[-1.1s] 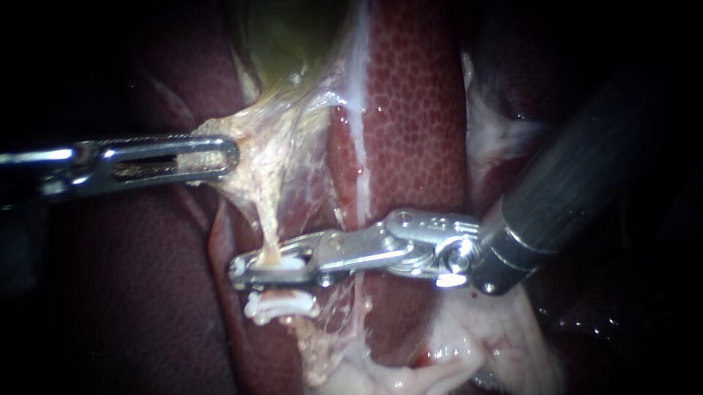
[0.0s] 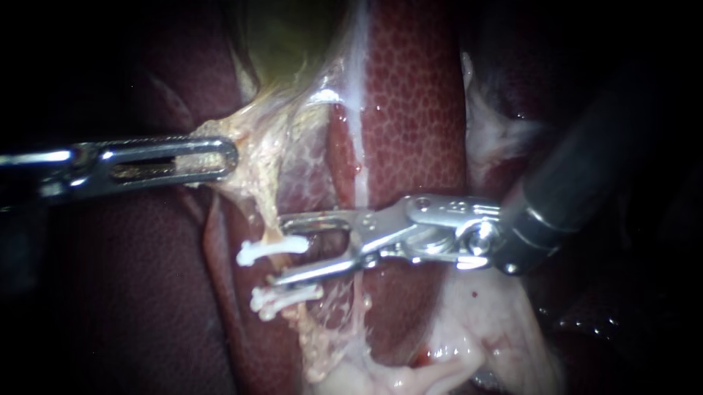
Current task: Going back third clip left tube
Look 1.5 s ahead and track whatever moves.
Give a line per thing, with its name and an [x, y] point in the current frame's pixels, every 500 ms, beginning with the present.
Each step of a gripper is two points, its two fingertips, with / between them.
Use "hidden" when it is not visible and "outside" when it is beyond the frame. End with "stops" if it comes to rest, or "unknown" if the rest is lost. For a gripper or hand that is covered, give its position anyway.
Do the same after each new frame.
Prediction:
white surgical clip: [271, 249] [274, 251] [289, 251] [312, 247]
pale yellowish duct tissue: [269, 221] [270, 222] [287, 223] [310, 223]
left gripper: [237, 155]/[235, 159] [236, 154]/[234, 158] [252, 157]/[249, 161] [297, 163]/[294, 168]
right gripper: [281, 223]/[277, 282] [389, 196]/[393, 262] [416, 187]/[422, 257] [421, 188]/[427, 259]

